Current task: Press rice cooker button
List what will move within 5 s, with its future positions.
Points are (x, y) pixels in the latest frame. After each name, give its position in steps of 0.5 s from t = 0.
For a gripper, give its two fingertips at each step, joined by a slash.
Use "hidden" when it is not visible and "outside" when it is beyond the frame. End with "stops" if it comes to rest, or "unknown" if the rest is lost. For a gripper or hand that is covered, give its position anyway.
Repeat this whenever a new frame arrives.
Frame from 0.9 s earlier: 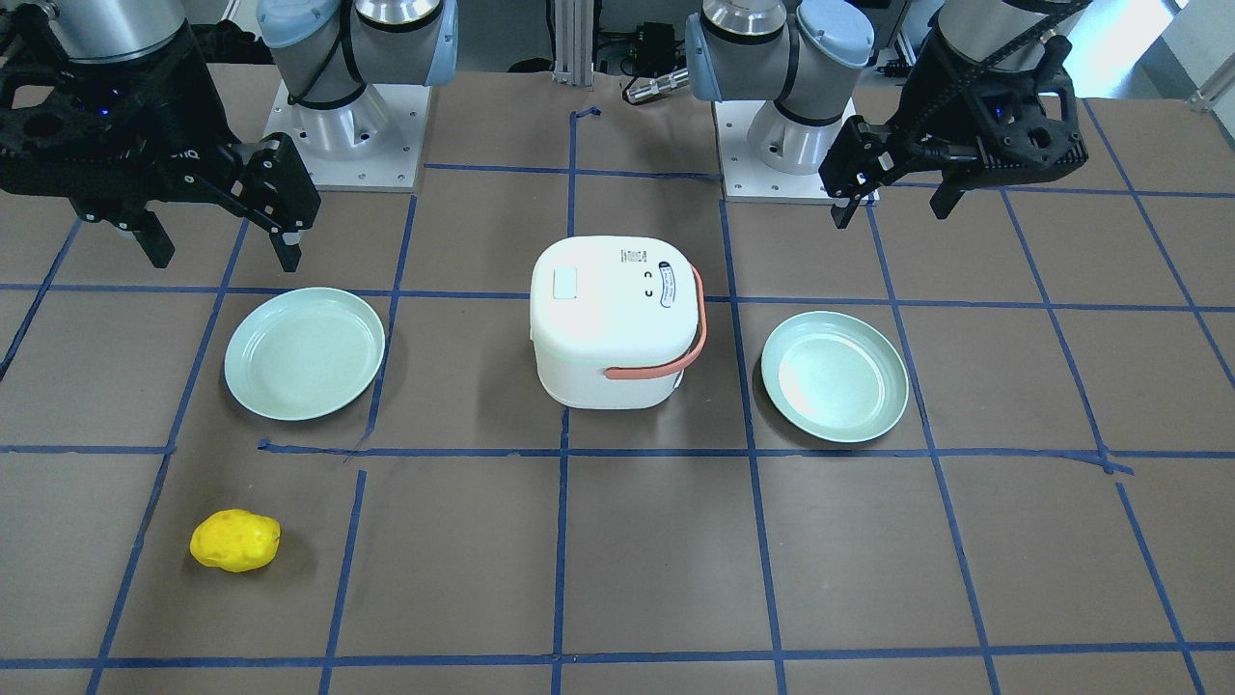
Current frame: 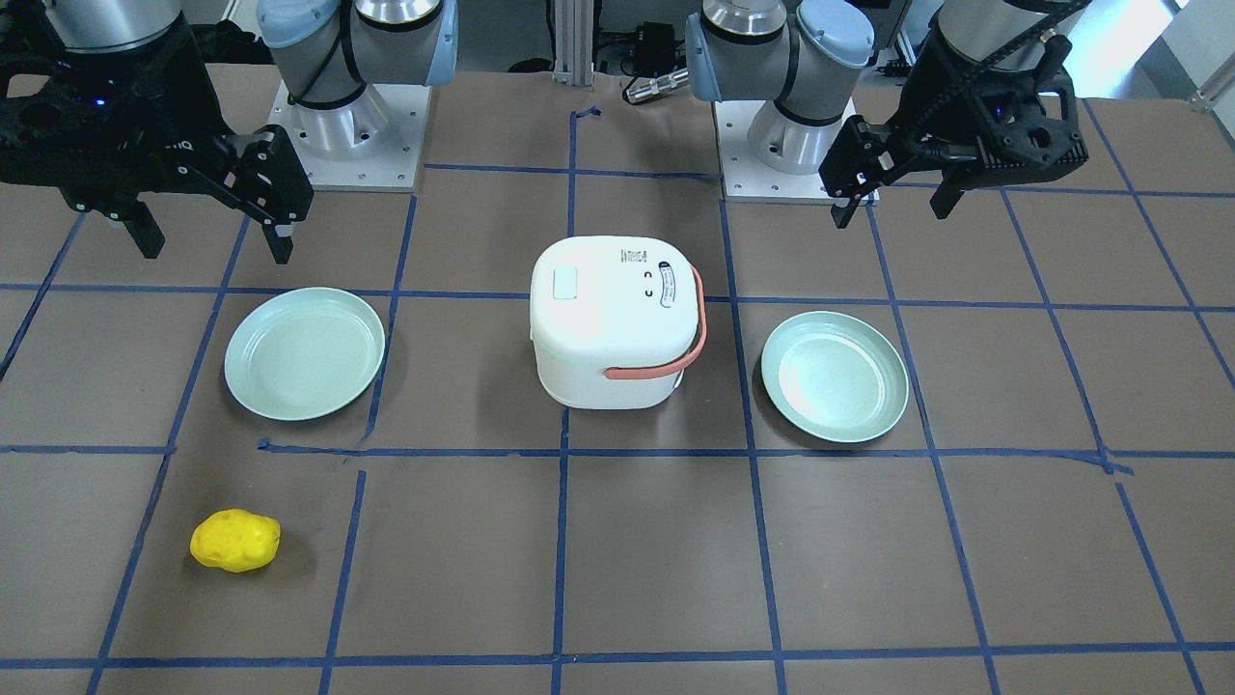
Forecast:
white rice cooker lid: (614, 291) (614, 291) (614, 291) (614, 291) (614, 291) (614, 291) (614, 291) (615, 288) (617, 285) (638, 274) (666, 261)
robot's right gripper: (281, 258)/(161, 250) (303, 255)/(186, 250) (440, 248)/(336, 246) (551, 250)/(457, 256) (570, 258)/(518, 263) (565, 261)/(565, 261) (568, 270)/(567, 270) (566, 280)/(566, 280) (560, 279)/(560, 280) (510, 270)/(462, 273) (373, 264)/(256, 273)

